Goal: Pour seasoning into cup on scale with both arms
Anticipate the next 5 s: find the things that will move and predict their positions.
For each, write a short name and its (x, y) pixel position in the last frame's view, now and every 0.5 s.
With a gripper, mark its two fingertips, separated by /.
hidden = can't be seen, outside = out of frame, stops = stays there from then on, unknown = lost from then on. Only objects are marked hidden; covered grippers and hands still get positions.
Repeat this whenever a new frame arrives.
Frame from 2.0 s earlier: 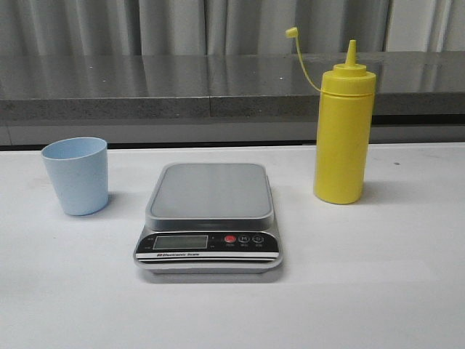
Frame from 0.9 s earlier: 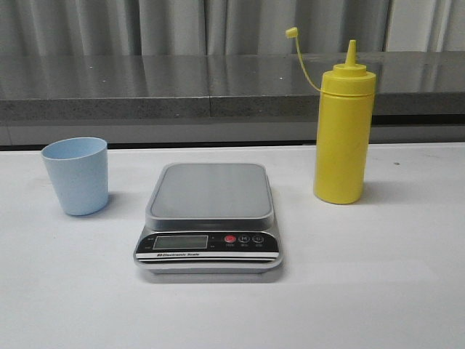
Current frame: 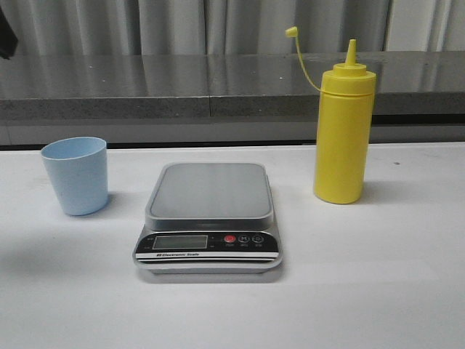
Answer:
light blue plastic cup: (77, 176) (77, 176) (76, 176) (81, 164) (117, 113) (163, 135) (200, 152) stops
robot's left gripper: outside outside/(40, 109) (23, 179)/(60, 177) (43, 177)/(46, 176) (95, 85)/(97, 85) (172, 114)/(174, 114) (171, 126)/(188, 127) (177, 77)/(191, 76) (149, 3)/(149, 3) outside outside

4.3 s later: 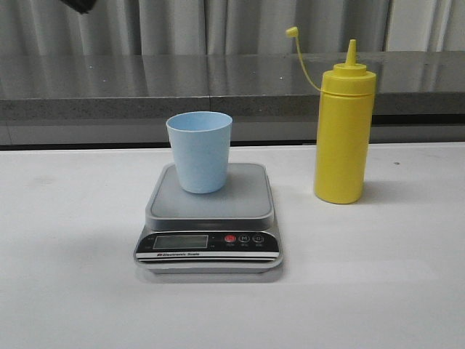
robot's right gripper: outside outside outside outside outside outside (435, 92)/outside (369, 123)/(419, 115) (341, 129)/(386, 125) (326, 120)/(368, 118) (325, 119)/(362, 118)

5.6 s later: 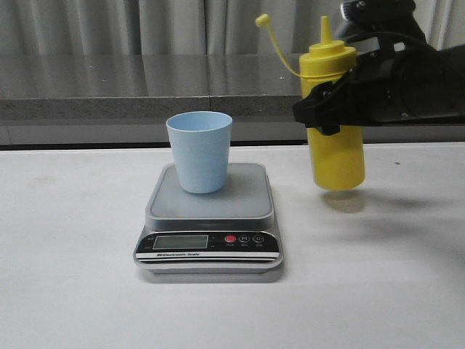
yellow squeeze bottle: (332, 113) (320, 86) (309, 76) (325, 71) (329, 80) (329, 86) (315, 82) (308, 87) (328, 69) (348, 77) (356, 107)
robot's right gripper: (311, 111)/(345, 99) (297, 99)/(317, 64) (284, 93)/(297, 52) (304, 88)/(310, 43) (304, 88)/(299, 42) (319, 107)/(309, 65) (300, 103)/(287, 61) (297, 110)/(280, 70) (289, 79)/(303, 37) (314, 77)/(351, 59) (343, 86)/(381, 81)

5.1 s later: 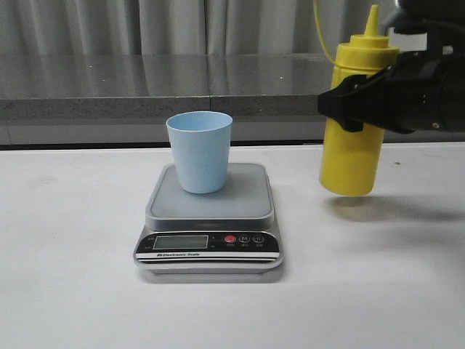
yellow squeeze bottle: (357, 113) (355, 135) (351, 137) stops
robot's right gripper: (337, 101)/(375, 96) (337, 122)/(373, 121) (334, 139)/(378, 132) (347, 127)/(395, 116) (440, 125)/(461, 121) outside outside stops

